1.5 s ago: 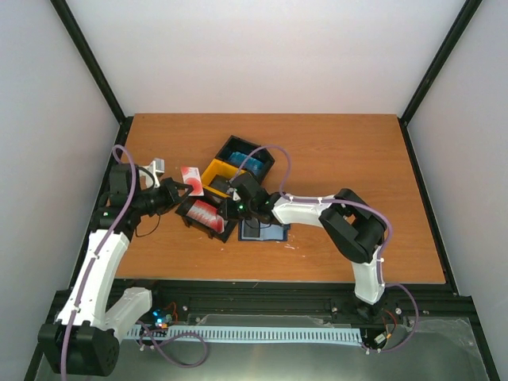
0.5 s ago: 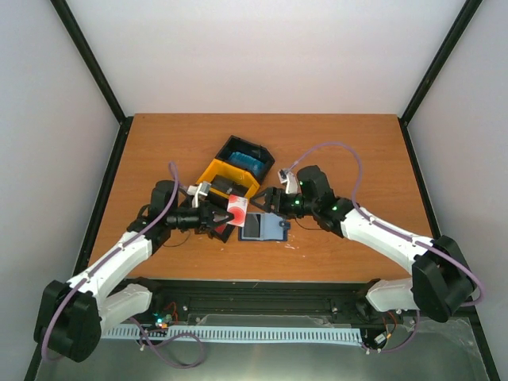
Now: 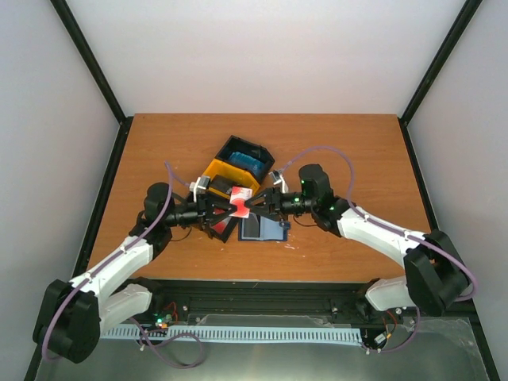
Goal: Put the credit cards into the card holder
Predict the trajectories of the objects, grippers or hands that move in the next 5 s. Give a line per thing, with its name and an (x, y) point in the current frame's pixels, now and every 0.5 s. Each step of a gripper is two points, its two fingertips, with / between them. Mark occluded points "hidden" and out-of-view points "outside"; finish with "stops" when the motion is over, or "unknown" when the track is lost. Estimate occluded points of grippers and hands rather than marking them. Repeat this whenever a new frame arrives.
red and white credit card: (240, 202) (243, 204) (246, 206) (248, 208) (256, 217) (260, 223) (257, 225) (260, 223) (261, 222) (257, 223) (243, 220)
robot's left gripper: (236, 209)/(236, 209) (237, 212)/(237, 207) (236, 208)/(236, 207) (241, 205)/(241, 205) (245, 211)/(245, 210) (257, 221)/(257, 221) (253, 223)/(253, 223) (256, 221)/(257, 221) (259, 220)/(259, 220) (256, 222)/(256, 222) (238, 217)/(239, 217)
robot's right gripper: (246, 204)/(251, 208) (243, 199)/(243, 199) (246, 207)/(246, 207) (248, 207)/(254, 211) (266, 216)/(279, 219) (269, 228)/(278, 228) (276, 227)/(286, 227) (280, 230)/(287, 229) (279, 230)/(286, 230) stops

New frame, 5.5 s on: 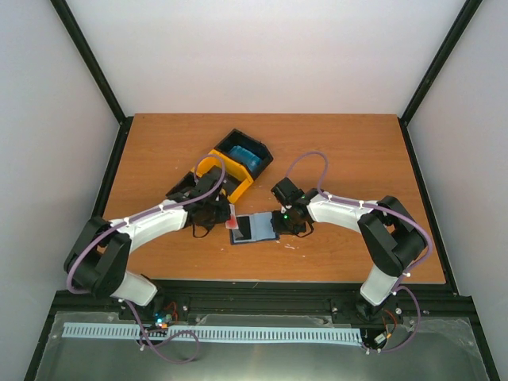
red and white credit card: (230, 217) (236, 214) (238, 219) (239, 225) (235, 226) (235, 224) (240, 224) (243, 225) (245, 224) stops
robot's left gripper: (225, 214)/(225, 214) (232, 208)/(233, 208) (230, 226)/(231, 226) (237, 223)/(237, 223) (237, 225)/(237, 224) (231, 223)/(231, 223) (236, 224)/(237, 224) (239, 224)/(240, 223) (241, 224)/(242, 223) (246, 221)/(246, 220) (243, 226)/(247, 223)
robot's right gripper: (275, 230)/(282, 231) (271, 232)/(279, 232) (266, 229)/(277, 229) (265, 228)/(273, 228) stops

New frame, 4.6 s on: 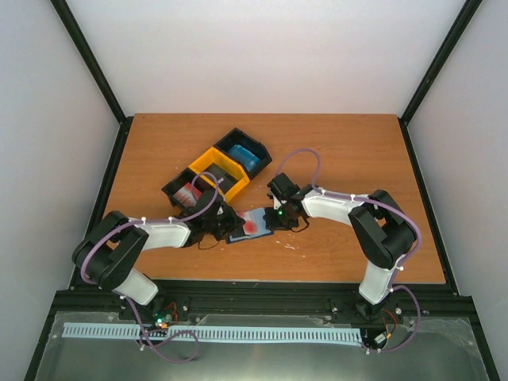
red and white credit card: (248, 224) (248, 224) (248, 224) (251, 224) (256, 223) stops
robot's left gripper: (244, 223)/(245, 222) (241, 227)/(248, 222) (237, 229)/(245, 224) (245, 225)/(252, 221) (249, 225)/(256, 221) (242, 218)/(254, 212) (214, 239)/(238, 229) (218, 238)/(239, 226) (222, 234)/(242, 223) (225, 233)/(245, 223) (235, 227)/(250, 219)
robot's right gripper: (266, 228)/(272, 227) (266, 228)/(271, 228) (265, 228)/(271, 228) (265, 228)/(271, 228) (265, 228)/(271, 228) (268, 221)/(279, 220) (259, 216)/(276, 213) (256, 220)/(275, 216) (258, 227)/(276, 226) (260, 228)/(272, 228) (260, 228)/(271, 228)

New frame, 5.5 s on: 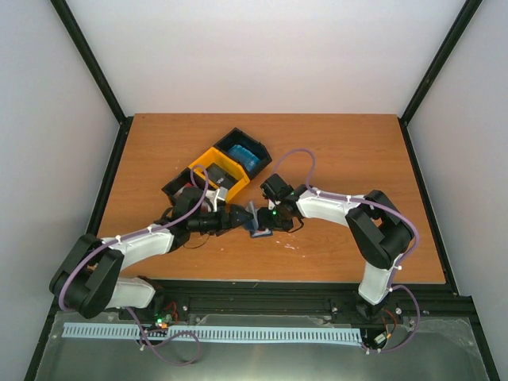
robot's left gripper: (239, 224)/(253, 217) (246, 225)/(258, 218) (248, 222)/(260, 216) (250, 223)/(261, 216) (258, 219)/(265, 214) (267, 218)/(274, 216) (261, 224)/(268, 224) (260, 223)/(266, 222) (251, 219)/(262, 216) (242, 224)/(255, 221) (248, 223)/(254, 221)
robot's right gripper: (256, 228)/(271, 228) (252, 229)/(268, 230) (262, 221)/(280, 219) (272, 216)/(288, 215) (281, 219)/(292, 220) (280, 218)/(283, 218) (273, 216)/(275, 217) (269, 219)/(272, 219) (267, 220)/(270, 220) stops

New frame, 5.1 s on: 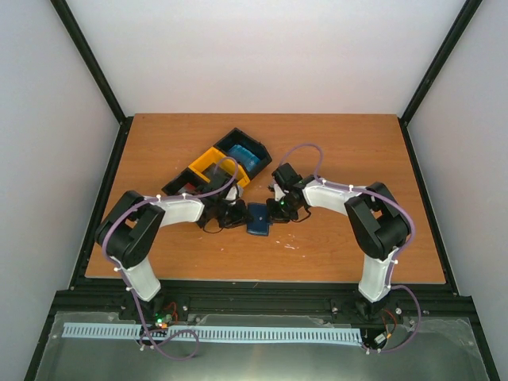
robot's right gripper: (266, 221)/(269, 221) (271, 219)/(274, 219) (261, 219)/(264, 219) (261, 217)/(263, 217) stops

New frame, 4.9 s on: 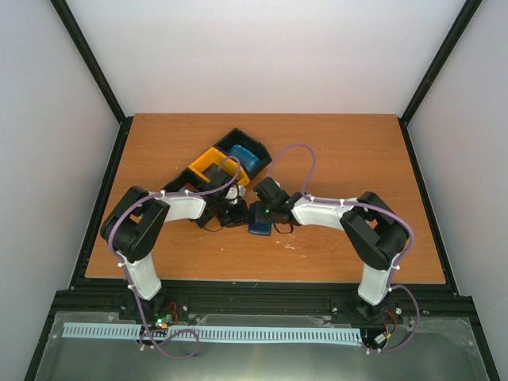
robot's left gripper: (252, 222)/(255, 221) (252, 223)/(254, 222) (252, 223)/(254, 222) (252, 223)/(254, 222) (252, 227)/(256, 225) (249, 228)/(256, 225) (242, 215)/(254, 213) (210, 190)/(235, 185) (171, 171)/(199, 166) (141, 182)/(169, 179) (122, 195)/(151, 195)
robot's right gripper: (260, 214)/(261, 214) (259, 214)/(260, 214) (259, 214)/(260, 214) (259, 215)/(259, 215) (254, 220)/(260, 220) (269, 206)/(283, 208) (266, 226)/(282, 228) (269, 228)/(282, 228) (290, 198)/(310, 198) (335, 197)/(366, 202) (359, 203)/(393, 210)

